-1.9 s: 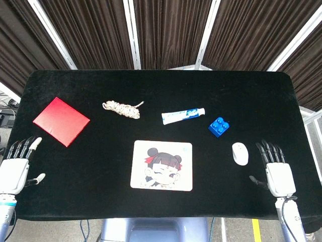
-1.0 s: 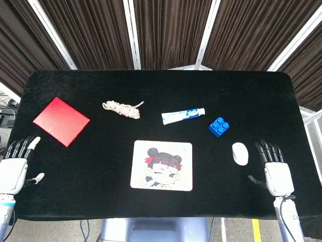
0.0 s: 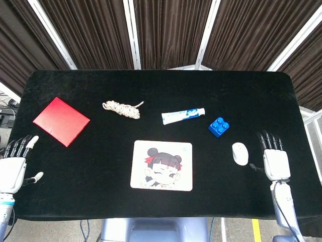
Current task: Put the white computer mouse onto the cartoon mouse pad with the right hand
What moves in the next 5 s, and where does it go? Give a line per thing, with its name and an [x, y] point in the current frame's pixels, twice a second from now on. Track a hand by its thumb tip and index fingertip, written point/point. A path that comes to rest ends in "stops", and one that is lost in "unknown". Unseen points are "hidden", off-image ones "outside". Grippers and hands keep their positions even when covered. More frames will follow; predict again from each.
white computer mouse: [240, 154] [240, 154] [240, 154] [230, 153] [228, 153] [227, 152] [227, 152] [226, 150] stops
right robot hand: [250, 164]/[258, 133] [256, 159]/[266, 129] [250, 156]/[259, 128] [237, 158]/[244, 129] [231, 162]/[235, 132] [233, 160]/[238, 129] [236, 162]/[242, 132] [227, 159]/[232, 131] [223, 159]/[226, 133] [222, 159]/[223, 136] [218, 160]/[219, 139]

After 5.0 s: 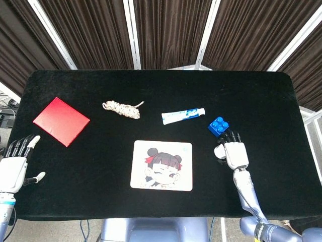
white computer mouse: [224, 150] [224, 150] [224, 151] [224, 150] [214, 150] [186, 152] [173, 162] [173, 166] [175, 165] stops
left robot hand: [45, 173]/[39, 136] [45, 172]/[40, 136] [45, 172]/[40, 136] [45, 172]/[40, 136] [44, 171]/[39, 135] [39, 169]/[30, 132] [35, 166]/[24, 129] [35, 166]/[24, 129] [36, 166]/[25, 129] stops
right robot hand: [218, 160]/[219, 139] [218, 159]/[219, 142] [218, 159]/[218, 144] [215, 158]/[216, 144] [207, 160]/[206, 145] [182, 165]/[175, 154] [170, 175]/[158, 163] [168, 179]/[154, 171] [169, 178]/[157, 172] [165, 176]/[153, 162] [182, 163]/[174, 149]

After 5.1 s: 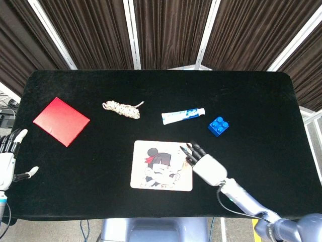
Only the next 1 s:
left robot hand: [38, 167]/[27, 130] [40, 168]/[30, 131] [43, 170]/[37, 134]
right robot hand: [187, 159]/[180, 147] [220, 156]/[214, 146] [247, 171]/[254, 139]

